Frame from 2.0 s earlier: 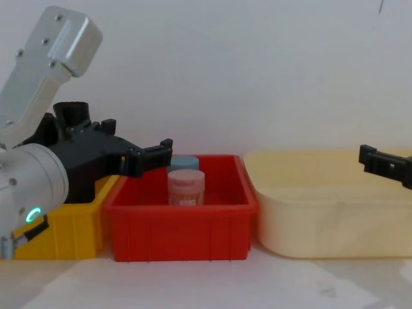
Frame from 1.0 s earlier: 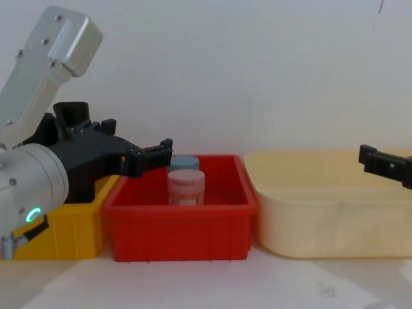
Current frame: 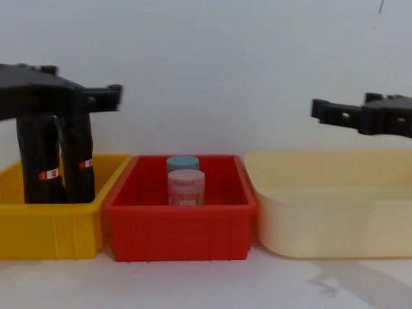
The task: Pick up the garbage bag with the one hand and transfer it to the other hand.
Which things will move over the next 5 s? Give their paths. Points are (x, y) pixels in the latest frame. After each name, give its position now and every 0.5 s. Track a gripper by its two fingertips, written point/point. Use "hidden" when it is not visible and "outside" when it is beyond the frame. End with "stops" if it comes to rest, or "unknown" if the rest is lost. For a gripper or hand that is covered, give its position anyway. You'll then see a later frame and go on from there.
robot's left gripper: (52, 71)/(114, 91) outside/(34, 106) (1, 116)/(56, 128) (8, 126)/(61, 137) (15, 130)/(66, 141) (25, 134)/(75, 145) (28, 135)/(77, 146) stops
robot's right gripper: (311, 105)/(361, 97) (232, 82)/(276, 77) (199, 82)/(242, 78) (188, 87)/(230, 84) (190, 102)/(231, 99) (191, 118)/(231, 114) (179, 142)/(219, 136) (165, 160)/(204, 151) (163, 171)/(201, 161) (162, 179)/(199, 167) (163, 182)/(197, 170)

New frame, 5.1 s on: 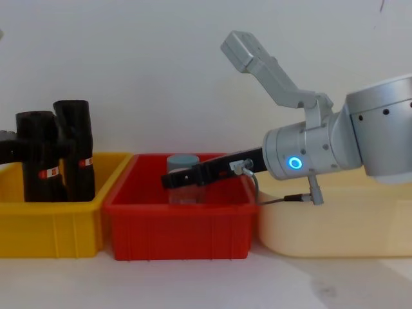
black garbage bag roll: (43, 174) (43, 174) (44, 173) (50, 165) (69, 130) (121, 70) (203, 54) (281, 55) (315, 59) (327, 61) (328, 61)
toothpick jar with pink lid: (187, 201) (186, 201) (186, 201) (185, 196) (186, 159) (218, 86) (294, 67) (368, 119) (393, 184) (393, 187) (394, 187)
robot's left gripper: (33, 136)/(75, 146) (42, 138)/(65, 143) (44, 139)/(62, 143) (52, 132)/(69, 137) (65, 93)/(82, 97) (120, 27)/(137, 31) (205, 13)/(221, 15) (287, 20)/(304, 21) (318, 23)/(335, 24) (327, 24)/(345, 25) (330, 25)/(348, 25)
robot's right gripper: (164, 182)/(196, 170) (167, 181)/(191, 172) (167, 182)/(191, 172) (167, 181)/(191, 172) (164, 138)/(188, 130) (201, 57)/(226, 51) (282, 31)/(309, 23) (360, 66)/(388, 58) (381, 85)/outside (358, 77)/(399, 65) (335, 88)/(376, 77)

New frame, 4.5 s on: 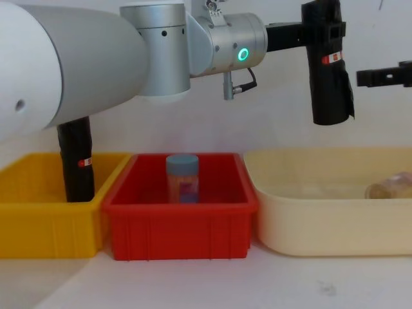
black garbage bag roll: (327, 61) (328, 61) (330, 62) (330, 62) (330, 62) (330, 62) (335, 63) (349, 63) (370, 134) (341, 165) (311, 197)
toothpick jar with pink lid: (393, 187) (394, 187) (394, 187) (390, 187) (393, 187) (394, 187) (393, 187) (392, 187) (399, 188) (403, 188) (407, 188)
robot's left gripper: (327, 24)/(345, 25) (330, 25)/(348, 25) (331, 25)/(348, 25) (331, 25)/(349, 25) (331, 25)/(348, 25) (331, 25)/(348, 25) (325, 25)/(357, 25) (317, 25)/(365, 26) stops
robot's right gripper: (358, 77)/(399, 65) (335, 88)/(376, 77) (321, 93)/(361, 83) (307, 86)/(347, 77) (308, 81)/(335, 75) (308, 80)/(332, 75) (308, 79)/(332, 74) (328, 79)/(352, 74) (353, 83)/(388, 77) (359, 84)/(403, 77) (362, 85)/(406, 77)

